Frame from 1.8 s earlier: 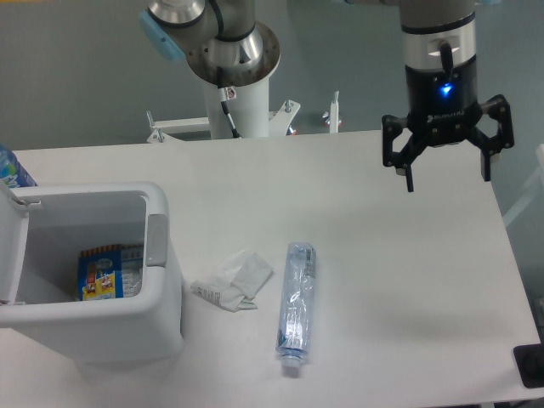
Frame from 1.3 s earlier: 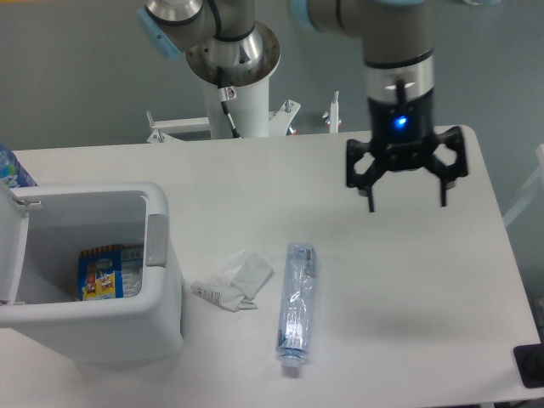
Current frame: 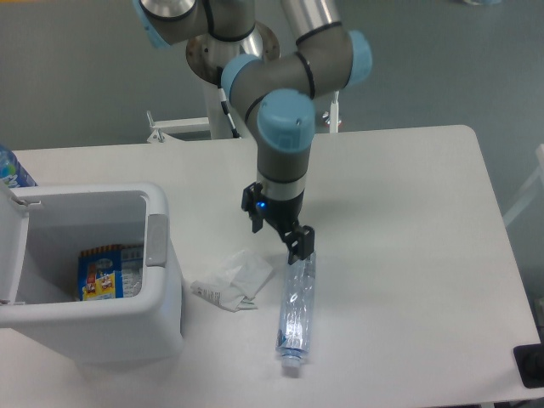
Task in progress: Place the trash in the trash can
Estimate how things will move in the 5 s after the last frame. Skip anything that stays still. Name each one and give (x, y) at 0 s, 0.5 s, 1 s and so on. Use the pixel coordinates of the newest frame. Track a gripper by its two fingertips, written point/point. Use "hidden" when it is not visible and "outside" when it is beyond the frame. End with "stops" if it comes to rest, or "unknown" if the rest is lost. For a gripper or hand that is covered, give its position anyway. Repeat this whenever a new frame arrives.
crumpled white wrapper: (235, 281) (235, 281) (235, 281) (230, 282) (233, 289) (255, 317) (270, 327) (210, 301) (67, 261) (78, 262) (128, 281)
gripper: (293, 260)/(259, 231) (270, 272)/(241, 241) (263, 281)/(235, 251) (249, 269)/(248, 268) (251, 272)/(251, 272) (277, 298)/(277, 298) (315, 300)/(315, 300) (269, 262)/(269, 262) (78, 224)/(78, 224) (106, 223)/(40, 193) (163, 224)/(92, 199)

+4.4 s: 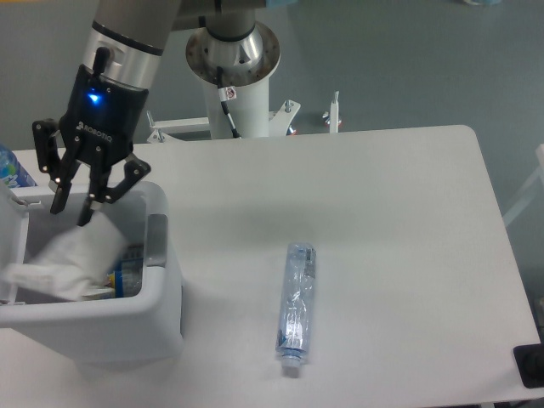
crumpled white wrapper: (72, 259) (128, 281) stops
gripper: (102, 223)/(37, 193) (150, 225)/(80, 199) (311, 242)/(240, 235) (368, 300)/(305, 297) (358, 314)/(305, 305) (338, 323)/(288, 313) (323, 327)/(275, 314) (320, 330)/(274, 317) (322, 327)/(276, 314) (324, 321)/(279, 309) (322, 320)/(283, 309)

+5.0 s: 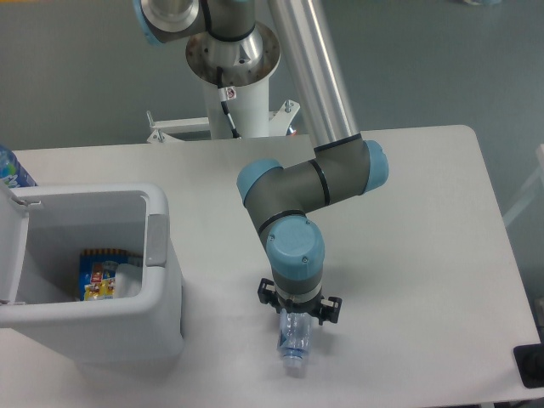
clear plastic bottle: (298, 303) (299, 304) (301, 304) (303, 304) (306, 307) (309, 313) (311, 326) (264, 312) (158, 280) (77, 260) (85, 259)
gripper: (322, 320)/(283, 309) (320, 319)/(285, 309) (318, 319)/(286, 310) (315, 317)/(289, 310) (315, 317)/(289, 309) (323, 321)/(295, 313) (336, 353)/(300, 343) (295, 328)/(249, 314) (189, 279)/(141, 261) (77, 263)/(38, 242) (77, 266)/(26, 237)

